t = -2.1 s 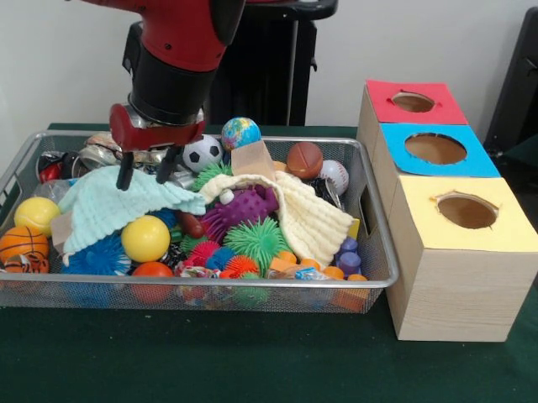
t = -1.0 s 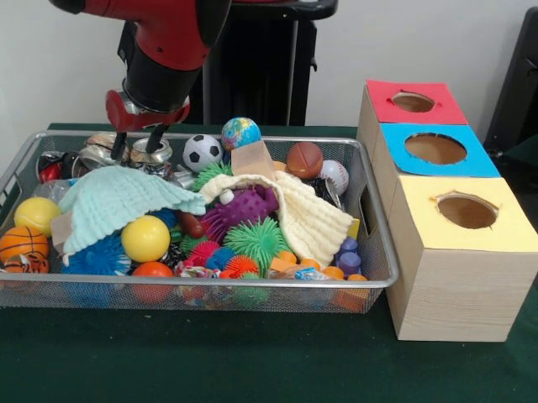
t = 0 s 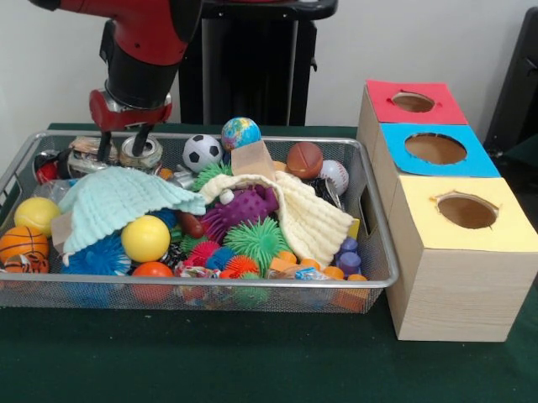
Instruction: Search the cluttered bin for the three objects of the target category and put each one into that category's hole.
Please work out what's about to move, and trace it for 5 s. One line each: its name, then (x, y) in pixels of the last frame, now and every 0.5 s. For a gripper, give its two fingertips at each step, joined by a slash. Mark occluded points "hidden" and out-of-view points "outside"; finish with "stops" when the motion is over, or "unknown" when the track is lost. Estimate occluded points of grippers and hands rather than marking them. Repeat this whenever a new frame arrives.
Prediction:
mint green cloth: (120, 205) (120, 205) (121, 206) (122, 207) (121, 206) (127, 201) (156, 187) (198, 170) (232, 165) (245, 158) (261, 154)
smooth yellow ball: (145, 238) (145, 238) (146, 238) (147, 238) (147, 238) (147, 238) (152, 238) (161, 238) (174, 240) stops
gripper: (131, 156)/(106, 161) (127, 166)/(101, 171) (132, 182)/(105, 187) (127, 186)/(116, 188) (122, 187)/(122, 187) (137, 175)/(137, 175) (171, 140)/(171, 140) (223, 123)/(223, 123) (252, 115)/(252, 115) (266, 108)/(266, 108) (288, 101)/(288, 101)

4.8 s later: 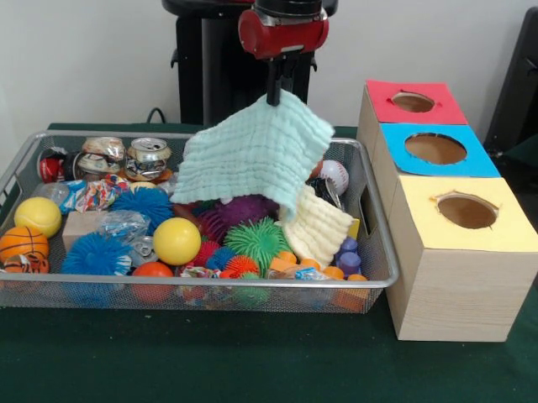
mint green cloth: (254, 152) (272, 157) (271, 172) (271, 180) stops
gripper: (279, 103)/(279, 103) (304, 100)/(296, 102) (313, 98)/(290, 104) (288, 109)/(264, 115) (211, 124)/(184, 129) (143, 140)/(115, 144) (142, 157)/(114, 163) (152, 162)/(124, 169) (162, 168)/(135, 176) (171, 179)/(146, 187) (166, 186)/(142, 195)

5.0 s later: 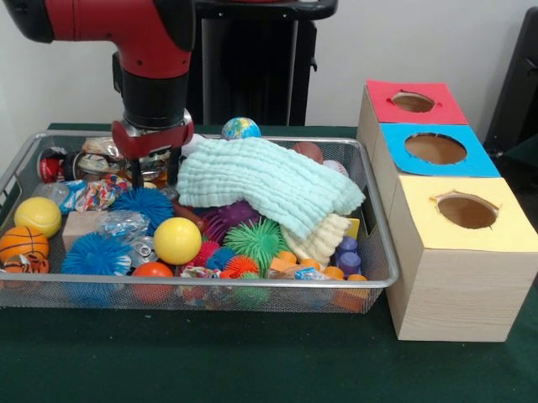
crushed silver and gold can: (146, 161) (146, 162) (145, 162) (145, 162) (146, 161) (146, 161) (148, 164) (149, 165) (148, 164) (141, 163) (134, 158)
gripper: (166, 187)/(142, 195) (173, 194)/(150, 203) (178, 200)/(155, 209) (173, 194)/(151, 203) (161, 185)/(137, 193) (153, 182)/(129, 190) (157, 185)/(134, 194) (158, 188)/(135, 197) (155, 188)/(137, 195) (146, 192)/(146, 192) (143, 189)/(143, 189)

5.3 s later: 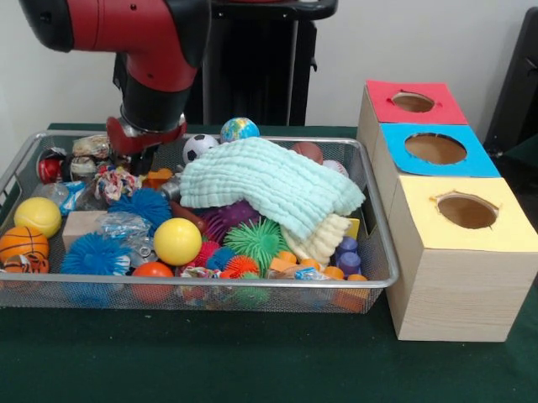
crushed silver and gold can: (130, 154) (119, 139) (139, 157) (139, 158) (138, 158) (139, 158) (140, 158) (139, 159) (139, 161) (140, 166) (139, 166)
gripper: (138, 177)/(138, 177) (124, 138)/(124, 138) (125, 131)/(125, 131) (141, 147)/(141, 147) (156, 169)/(156, 169) (161, 172)/(156, 174) (168, 169)/(147, 177) (163, 179)/(141, 187) (154, 189)/(131, 196) (155, 202)/(134, 210) (154, 207)/(134, 216)

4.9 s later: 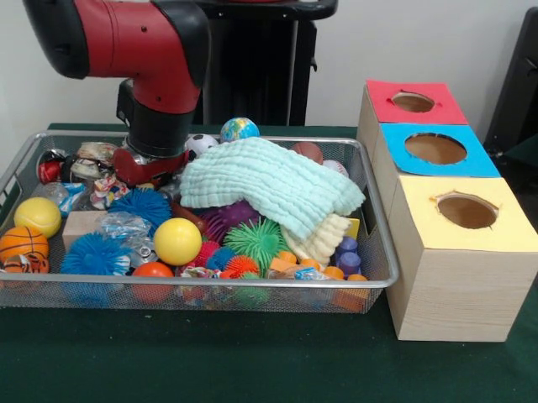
small yellow plush toy: (145, 191) hidden hidden hidden (94, 149) (123, 146) (152, 138) (183, 126) (234, 113) (304, 95) (362, 72)
crushed silver and gold can: (140, 167) (139, 161) (140, 160) (138, 158) (152, 163) stops
crushed beige can: (94, 161) (95, 161) (95, 160) (87, 150) (49, 133) stops
gripper: (154, 207)/(133, 216) (151, 207)/(138, 213) (136, 210)/(135, 210) (124, 200)/(124, 200) (101, 164)/(101, 164) (124, 160)/(124, 160) (162, 154)/(162, 154) (187, 135)/(186, 135) (242, 127)/(241, 127) (318, 102)/(317, 102) (379, 73)/(379, 73)

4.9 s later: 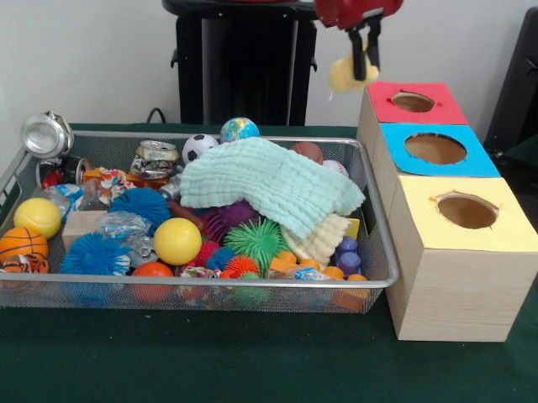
small yellow plush toy: (353, 72) (398, 70) (409, 73) (428, 71) (439, 75) (438, 80) (430, 84) (423, 85) stops
gripper: (370, 76)/(369, 76) (414, 74)/(414, 74) (422, 79)/(421, 79) (444, 76)/(444, 76) (457, 79)/(457, 79) (451, 88)/(451, 89) (441, 93)/(441, 93) (432, 95)/(432, 95) (434, 99)/(434, 99) stops

